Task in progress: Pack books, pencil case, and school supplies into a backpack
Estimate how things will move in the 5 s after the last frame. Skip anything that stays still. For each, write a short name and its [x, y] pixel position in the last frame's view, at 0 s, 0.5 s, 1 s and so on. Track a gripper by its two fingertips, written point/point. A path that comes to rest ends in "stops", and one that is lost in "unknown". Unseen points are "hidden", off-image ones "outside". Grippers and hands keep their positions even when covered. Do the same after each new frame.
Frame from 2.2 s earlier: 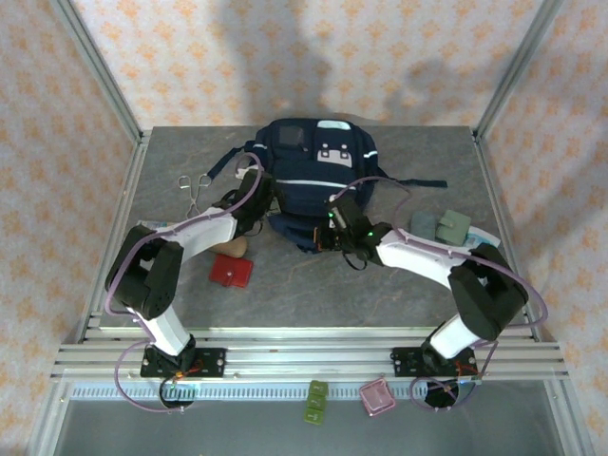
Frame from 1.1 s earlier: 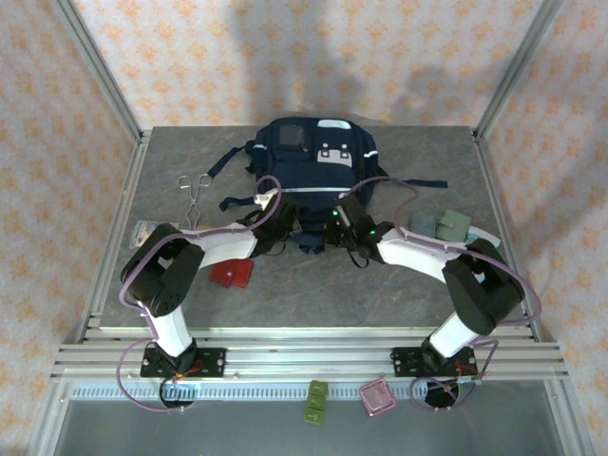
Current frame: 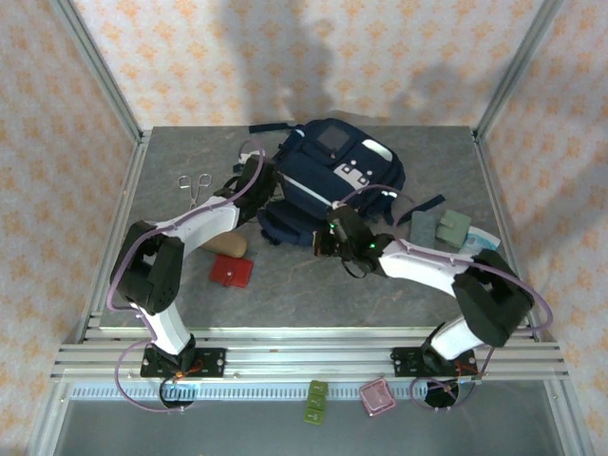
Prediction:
blue-grey wallet: [423, 228] [423, 228] [423, 228] [422, 232] [421, 249] [421, 250] [421, 250] [421, 248] [423, 238] [424, 233] [424, 233]
left gripper: [277, 198]/[280, 194] [300, 234]/[301, 219] [296, 233]/[298, 228] [290, 230]/[291, 226] [287, 228]/[289, 223] [279, 221]/[281, 217] [278, 217]/[280, 211] [289, 225]/[291, 211] [287, 221]/[290, 214] [310, 223]/[312, 207] [318, 238]/[320, 226]
right gripper: [314, 239]/[315, 247] [311, 237]/[312, 245] [313, 238]/[313, 246] [347, 232]/[347, 238] [364, 220]/[365, 226] [373, 217]/[374, 223] [365, 206]/[366, 213] [355, 206]/[357, 213] [347, 224]/[349, 231] [341, 231]/[343, 237] [344, 230]/[346, 237]

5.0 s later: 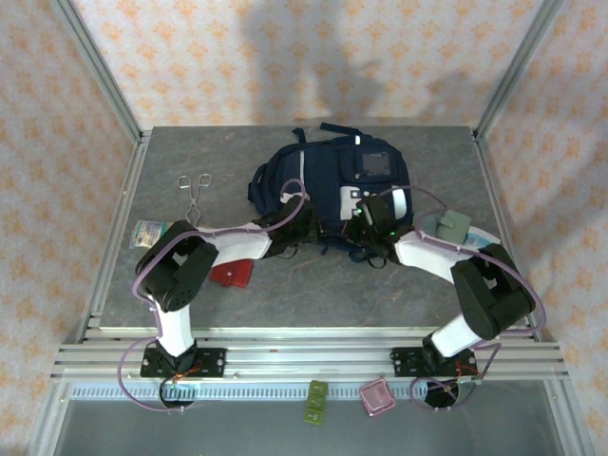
left gripper: [318, 238]/[320, 226] [322, 239]/[324, 226] [320, 241]/[322, 228] [323, 238]/[325, 224] [326, 239]/[329, 227] [327, 242]/[331, 233] [326, 242]/[330, 234] [324, 249]/[328, 245] [325, 241]/[329, 235] [326, 242]/[330, 236] [322, 246]/[325, 241]
right gripper: [344, 230]/[346, 237] [345, 234]/[347, 240] [345, 234]/[347, 240] [345, 234]/[347, 240] [346, 234]/[348, 240] [347, 233]/[348, 240] [347, 233]/[349, 239] [347, 233]/[349, 239] [348, 222]/[357, 234] [342, 223]/[357, 241] [340, 228]/[352, 243]

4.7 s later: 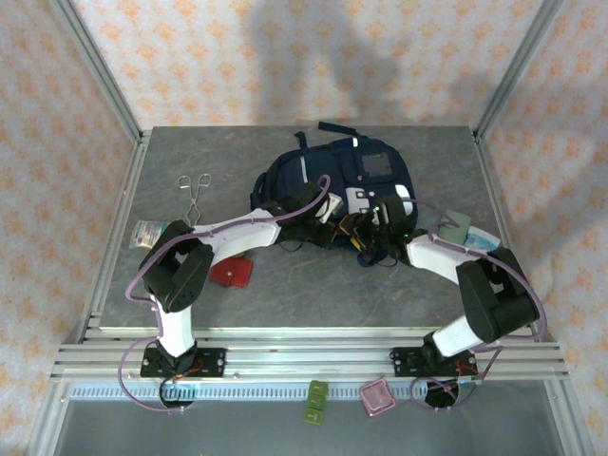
blue-grey wallet: [424, 233] [424, 234] [424, 240] [422, 252] [424, 241] [426, 234] [424, 240] [421, 251] stops
left gripper: [327, 243]/[331, 237] [317, 247]/[320, 242] [299, 242]/[302, 237] [314, 248]/[317, 243] [332, 250]/[335, 245] [329, 254]/[332, 248] [315, 250]/[317, 245] [299, 241]/[301, 237] [302, 243]/[304, 237] stops
right gripper: [339, 225]/[356, 246] [342, 228]/[352, 240] [353, 221]/[362, 233] [361, 200]/[370, 214] [358, 217]/[369, 235] [354, 224]/[364, 239] [357, 221]/[365, 232] [362, 217]/[368, 225] stops

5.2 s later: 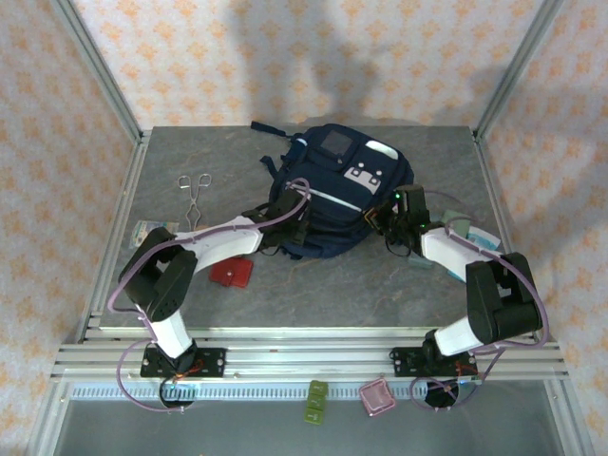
navy backpack: [338, 188] [332, 191] [326, 194] [324, 194] [325, 193] stops
blue-grey wallet: [421, 251] [421, 251] [421, 251] [421, 251] [421, 251] [421, 251] [421, 248] [423, 239] [425, 231] [422, 247] [421, 251]
left gripper: [301, 239]/[304, 235] [308, 242]/[311, 237] [315, 245]/[317, 239] [321, 247]/[323, 241] [326, 248]/[329, 242] [303, 234]/[304, 229] [293, 226]/[294, 221] [288, 217]/[290, 212] [283, 208]/[286, 203] [278, 212]/[284, 196] [294, 230]/[298, 208]
right gripper: [366, 215]/[371, 223] [367, 208]/[374, 219] [367, 200]/[377, 214] [360, 203]/[371, 218] [348, 212]/[358, 227] [351, 208]/[361, 222] [350, 204]/[362, 223] [344, 208]/[352, 221] [337, 211]/[343, 219] [337, 193]/[342, 199] [340, 199]/[344, 204]

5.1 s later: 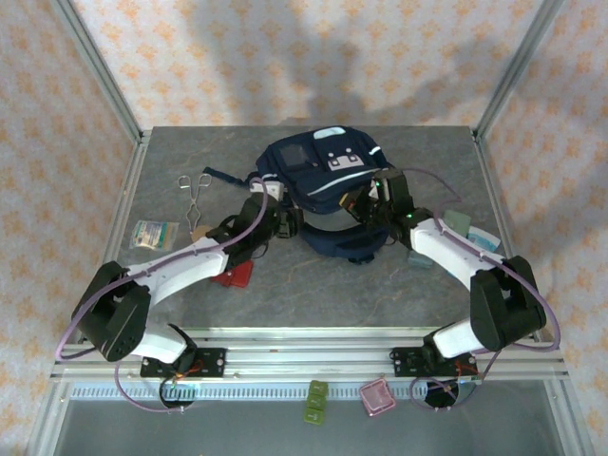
blue-grey wallet: [421, 251] [421, 251] [421, 251] [421, 251] [420, 251] [418, 249] [415, 246] [411, 242] [403, 223] [376, 197] [337, 194]
left gripper: [298, 234]/[301, 212] [305, 238]/[308, 216] [304, 243]/[307, 222] [308, 244]/[310, 222] [313, 239]/[316, 218] [331, 234]/[334, 214] [341, 240]/[352, 225] [338, 233]/[344, 225] [334, 213]/[338, 209] [332, 191]/[336, 187] [331, 182]/[335, 179]
right gripper: [340, 201]/[345, 207] [352, 209]/[363, 222] [386, 225]/[397, 237] [393, 241]/[407, 253] [397, 248]/[411, 258] [398, 250]/[410, 258] [395, 249]/[406, 257] [392, 249]/[402, 256] [386, 239]/[394, 245] [360, 222]/[366, 226] [324, 209]/[329, 217]

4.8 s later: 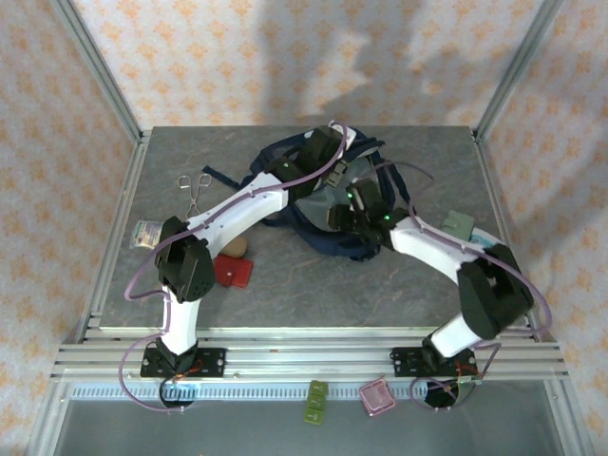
blue-grey wallet: [347, 188] [327, 201] [329, 203] [327, 199] [322, 191] hidden hidden hidden hidden hidden hidden
left gripper: [333, 184]/[336, 180] [330, 181]/[334, 177] [331, 185]/[334, 181] [330, 186]/[334, 183] [330, 190]/[334, 186] [322, 197]/[326, 192] [280, 211]/[287, 200] [237, 226]/[247, 208] [223, 235]/[235, 215] [218, 245]/[231, 223] [216, 243]/[229, 224]
right gripper: [330, 212]/[335, 217] [320, 206]/[323, 217] [331, 207]/[332, 222] [339, 215]/[341, 226] [327, 200]/[331, 207] [323, 201]/[327, 209] [322, 217]/[325, 225] [321, 233]/[323, 242] stops

